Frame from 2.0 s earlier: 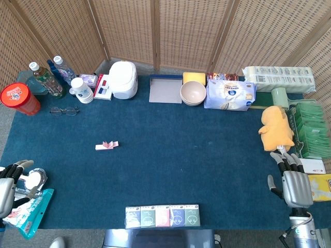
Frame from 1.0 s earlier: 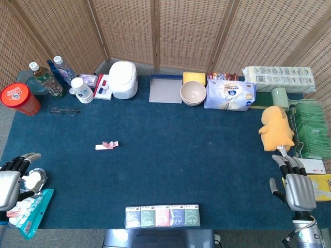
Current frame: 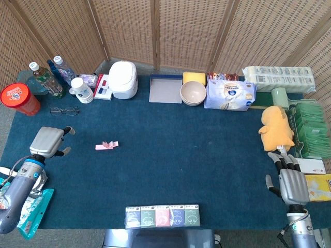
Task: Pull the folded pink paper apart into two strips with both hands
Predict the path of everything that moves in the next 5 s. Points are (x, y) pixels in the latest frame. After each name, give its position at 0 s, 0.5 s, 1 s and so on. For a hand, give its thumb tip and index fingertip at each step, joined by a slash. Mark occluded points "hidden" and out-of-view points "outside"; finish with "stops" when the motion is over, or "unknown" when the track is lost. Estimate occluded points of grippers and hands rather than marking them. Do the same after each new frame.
pink paper strip: (107, 146) (107, 146) (107, 146) (107, 146) (107, 146) (107, 146) (106, 146) (104, 145) (110, 136) (135, 146) (157, 160)
shorter pink paper strip: (111, 145) (111, 145) (111, 145) (111, 145) (111, 145) (111, 145) (110, 145) (109, 145) (114, 137) (139, 148) (161, 163)
left robot hand: (69, 149)/(74, 133) (83, 150)/(87, 138) (92, 149)/(94, 141) (97, 149)/(99, 142) (99, 150)/(101, 143) (99, 150)/(101, 144) (99, 150)/(100, 144) (97, 148)/(98, 142) (101, 138)/(104, 132) (127, 145)/(132, 139) (148, 156)/(154, 150)
right robot hand: (268, 176)/(269, 153) (269, 175)/(270, 152) (271, 175)/(272, 153) (274, 176)/(275, 154) (276, 177)/(278, 154) (277, 178)/(279, 155) (277, 178)/(279, 155) (277, 177)/(279, 154) (264, 173)/(267, 150) (230, 163)/(228, 141) (215, 160)/(215, 134)

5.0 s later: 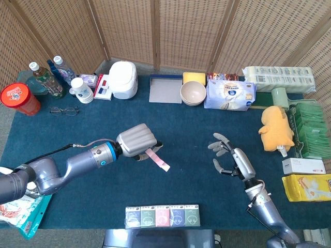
pink paper strip: (157, 160) (162, 161) (165, 162) (168, 164) stops
shorter pink paper strip: (161, 163) (166, 164) (170, 165) (172, 167) stops
left robot hand: (148, 156)/(154, 150) (153, 157)/(158, 152) (157, 157)/(162, 152) (159, 159)/(164, 154) stops
right robot hand: (215, 160)/(215, 134) (209, 163)/(205, 150) (198, 171)/(191, 154) (190, 176)/(182, 152) (184, 179)/(175, 159) (182, 180)/(173, 161) (180, 178)/(171, 158) (178, 180)/(169, 158) (177, 181)/(168, 160) (177, 180)/(169, 163) (178, 178)/(169, 162)

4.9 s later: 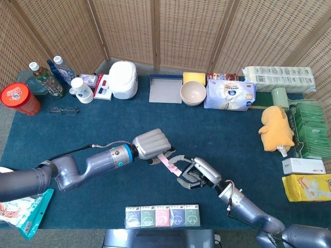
pink paper strip: (169, 165) (169, 164) (170, 165) (170, 164) (170, 164) (169, 164) (168, 163) (165, 163) (153, 154) (147, 148) (151, 148)
shorter pink paper strip: (173, 168) (173, 167) (174, 168) (175, 168) (175, 168) (174, 168) (174, 168) (176, 167) (188, 167) (186, 170) (176, 174)
left robot hand: (160, 160)/(165, 156) (160, 160)/(166, 155) (162, 161)/(168, 157) (163, 161)/(168, 157) (163, 161)/(168, 157) (162, 161)/(167, 157) (162, 160)/(166, 157) (160, 161)/(163, 158) (147, 152)/(151, 149) (139, 145)/(146, 139) (138, 144)/(153, 127)
right robot hand: (178, 179)/(170, 162) (181, 174)/(169, 160) (181, 175)/(170, 159) (181, 174)/(171, 164) (180, 173)/(172, 169) (179, 171)/(175, 171) (180, 171)/(175, 171) (182, 170)/(177, 171) (191, 167)/(186, 165) (202, 164)/(198, 149) (214, 162)/(211, 134)

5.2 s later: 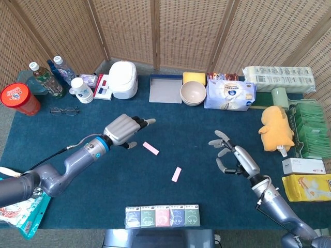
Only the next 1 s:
left robot hand: (136, 144)/(155, 121) (93, 143)/(102, 113) (40, 182)/(42, 142)
right robot hand: (218, 160)/(216, 132) (229, 156)/(228, 129) (251, 159)/(249, 135)

